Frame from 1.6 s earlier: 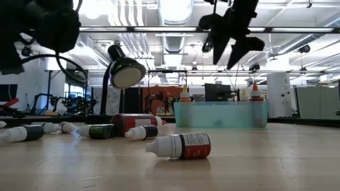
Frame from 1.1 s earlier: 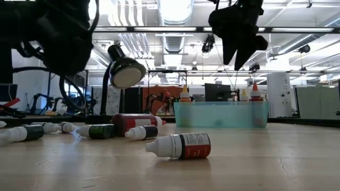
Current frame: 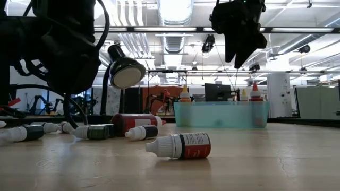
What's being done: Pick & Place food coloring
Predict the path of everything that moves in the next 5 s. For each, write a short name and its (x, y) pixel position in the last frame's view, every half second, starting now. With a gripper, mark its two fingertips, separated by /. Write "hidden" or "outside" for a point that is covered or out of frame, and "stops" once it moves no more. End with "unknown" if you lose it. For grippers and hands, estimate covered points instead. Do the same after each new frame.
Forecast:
robot's left gripper: outside outside outside outside outside outside outside outside outside (48, 79)/(44, 82) (106, 46)/(120, 46)
robot's right gripper: (228, 63)/(236, 68) (227, 62)/(235, 68) (227, 62)/(235, 68) (224, 61)/(233, 67) (224, 61)/(232, 67) (224, 61)/(232, 67) (222, 60)/(230, 67) (221, 60)/(230, 66) (219, 59)/(228, 66) (218, 58)/(227, 66) (217, 58)/(226, 65)

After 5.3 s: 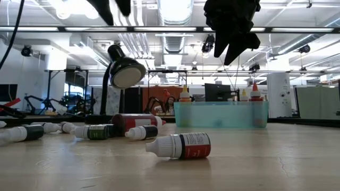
robot's left gripper: (113, 24)/(127, 18) outside outside outside outside (90, 3)/outside (83, 17)/outside (84, 34)/(72, 20) (88, 45)/(82, 33) stops
robot's right gripper: (216, 58)/(225, 65) (216, 57)/(225, 65) (214, 57)/(223, 64) (213, 56)/(222, 64) (212, 56)/(221, 64) (211, 55)/(220, 63) (210, 55)/(220, 63) (210, 55)/(220, 63) (210, 55)/(220, 63) (195, 46)/(204, 56) outside/(167, 13)

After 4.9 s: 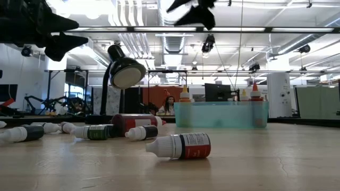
small red-label dropper bottle: (179, 145) (179, 145) (179, 145) (179, 145) (179, 145) (180, 143) (180, 142) (198, 114) (215, 86) hidden hidden
robot's left gripper: (88, 45)/(82, 34) (88, 45)/(82, 34) (88, 47)/(82, 36) (88, 47)/(82, 36) (88, 47)/(82, 36) (88, 48)/(82, 37) (88, 48)/(82, 37) (88, 48)/(82, 38) (88, 48)/(82, 38) (88, 48)/(82, 38) (89, 28)/(82, 5)
robot's right gripper: (167, 11)/(173, 24) outside/(157, 5) outside/(148, 2) (193, 30)/(189, 50) (191, 87)/(169, 100) (183, 153)/(168, 148) (178, 152)/(176, 150) (202, 54)/(206, 53) (211, 84)/(218, 85) (203, 65)/(212, 67) (195, 53)/(204, 59)

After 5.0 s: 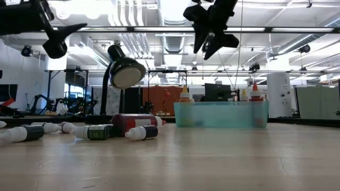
robot's left gripper: (89, 28)/(82, 5) (89, 31)/(87, 11) (69, 62)/(68, 39) (45, 46)/(37, 28) (4, 47)/outside outside outside outside outside outside (69, 46)/(65, 40)
robot's right gripper: (195, 53)/(204, 59) (195, 51)/(203, 57) (200, 54)/(202, 59) (210, 64)/(212, 68) (213, 66)/(213, 68) (214, 67)/(212, 68) (214, 67)/(212, 68) (214, 67)/(212, 68) (214, 67)/(212, 68) (214, 63)/(213, 65) (239, 31)/(240, 36)

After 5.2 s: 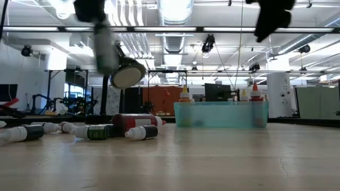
dark green squeeze bottle: (105, 42) (172, 44) (189, 89) (190, 107) stops
robot's left gripper: (109, 31)/(108, 25) (178, 30)/(181, 28) (186, 80)/(188, 80) (186, 97)/(188, 98) (188, 97)/(192, 98) (184, 89)/(188, 90) (177, 65)/(182, 64) (157, 67)/(162, 67) (148, 102)/(159, 102) (145, 124)/(158, 124) (149, 134)/(162, 133)
robot's right gripper: (256, 37)/(258, 43) (271, 51)/(274, 55) (263, 48)/(270, 52) (262, 48)/(270, 52) (262, 48)/(270, 53) (263, 50)/(271, 54) (265, 53)/(272, 57) (267, 54)/(274, 58) (271, 57)/(277, 61) stops

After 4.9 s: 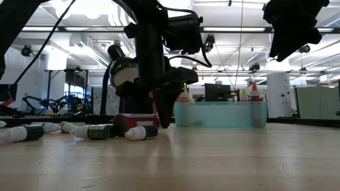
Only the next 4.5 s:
large red squeeze bottle: (139, 124) (148, 121) (215, 78) (226, 85) (227, 92) (228, 98) (228, 102) stops
robot's left gripper: (150, 133)/(163, 132) (169, 126)/(174, 125) (227, 70)/(232, 67) (232, 75)/(238, 71) (243, 65)/(248, 60) (238, 78)/(245, 75) (230, 88)/(237, 86) (221, 97)/(235, 94) (217, 105)/(230, 104) (190, 109)/(201, 108)
robot's right gripper: (272, 58)/(278, 62) (266, 53)/(271, 58) (269, 50)/(269, 54) (287, 47)/(285, 55) (246, 55)/(257, 65) (234, 53)/(246, 61) (234, 55)/(246, 63) (232, 55)/(244, 63) (234, 54)/(245, 62) (248, 57)/(247, 65)

